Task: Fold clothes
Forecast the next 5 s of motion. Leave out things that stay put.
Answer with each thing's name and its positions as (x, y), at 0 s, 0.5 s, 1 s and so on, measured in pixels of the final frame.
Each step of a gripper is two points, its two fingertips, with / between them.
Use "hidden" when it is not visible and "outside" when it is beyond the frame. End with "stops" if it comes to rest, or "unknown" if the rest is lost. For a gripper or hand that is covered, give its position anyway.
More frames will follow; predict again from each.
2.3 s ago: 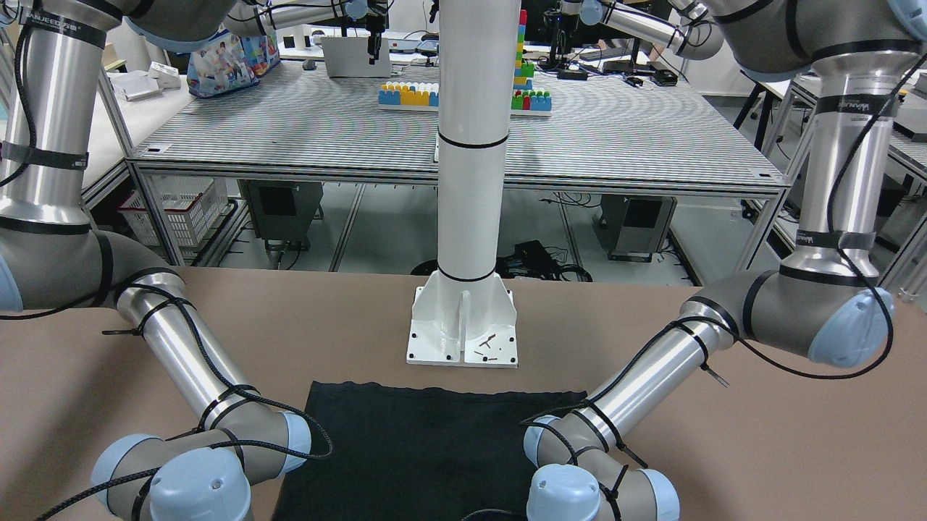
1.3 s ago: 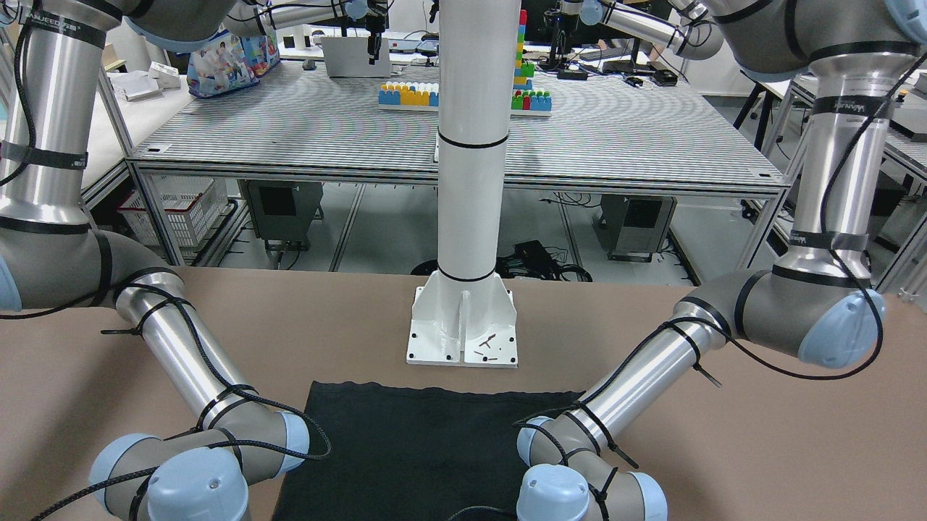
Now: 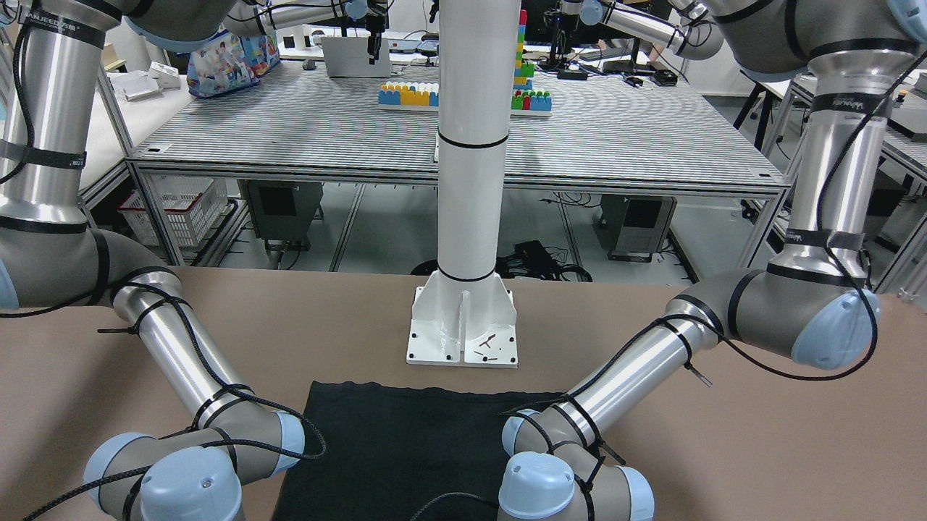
left gripper: outside outside (300, 508)/(244, 515) (300, 449)/(247, 461) (307, 421)/(257, 438) (265, 402)/(223, 417) (245, 386)/(208, 401) (286, 381)/(249, 395) (316, 379)/(281, 391) (329, 382)/(297, 394) (338, 385)/(311, 394)
right gripper: outside outside outside (620, 507)/(665, 505) (651, 492)/(687, 485) (598, 437)/(634, 442) (557, 396)/(594, 410) (561, 396)/(599, 406) stops

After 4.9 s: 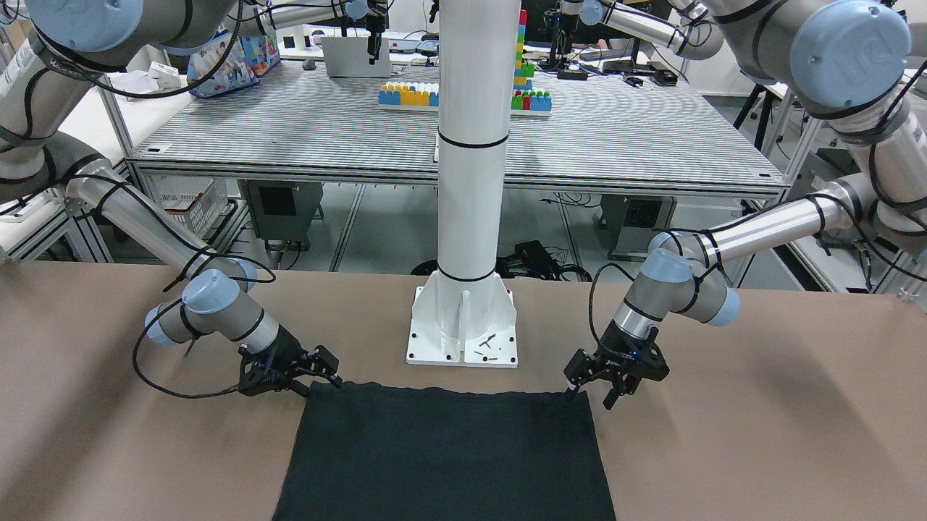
left gripper: (339, 385)/(310, 395) (336, 383)/(316, 391) (333, 382)/(321, 387) (330, 381)/(326, 384) stops
right gripper: (568, 399)/(607, 408) (566, 394)/(603, 405) (564, 389)/(599, 401) (562, 386)/(594, 398) (566, 390)/(586, 399) (570, 395)/(577, 399) (574, 398)/(578, 401) (577, 401)/(582, 403) (574, 399)/(588, 406) (569, 397)/(595, 408) (565, 395)/(599, 408)

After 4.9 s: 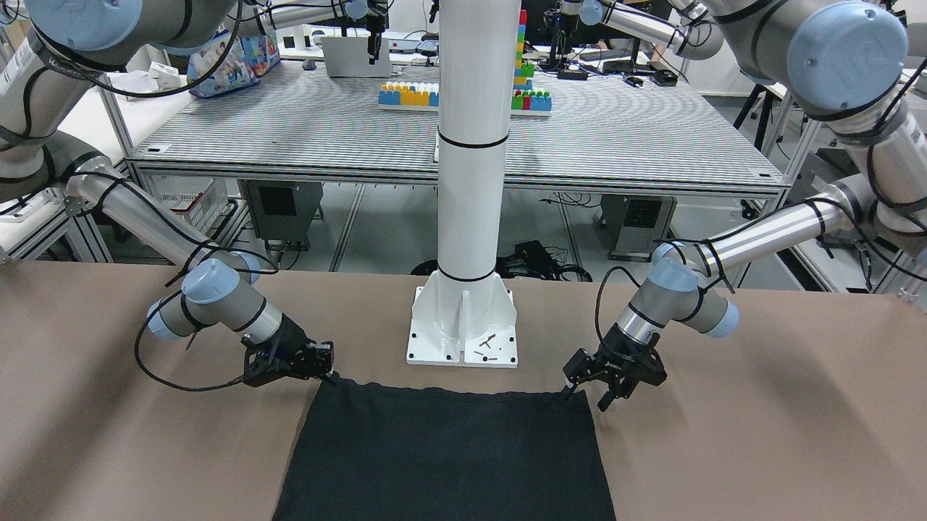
black T-shirt: (446, 460) (446, 460) (446, 460) (446, 460) (445, 449) (443, 437) (439, 430) (436, 425) (435, 447) (435, 469) (427, 493)
left gripper: (335, 378)/(330, 381) (334, 378)/(329, 381) (333, 378)/(328, 381) (332, 378)/(327, 381) (332, 344)/(329, 347) (333, 306)/(330, 310) (317, 308)/(314, 313) (301, 315)/(297, 320) (283, 363)/(278, 368) (265, 411)/(259, 417) (233, 481)/(226, 488)
right gripper: (565, 395)/(601, 410) (566, 394)/(592, 404) (567, 392)/(582, 399) (568, 391)/(573, 394) (564, 358)/(568, 362) (561, 322)/(563, 326) (572, 324)/(575, 328) (583, 329)/(586, 334) (595, 372)/(600, 377) (608, 414)/(613, 420) (609, 478)/(615, 484)

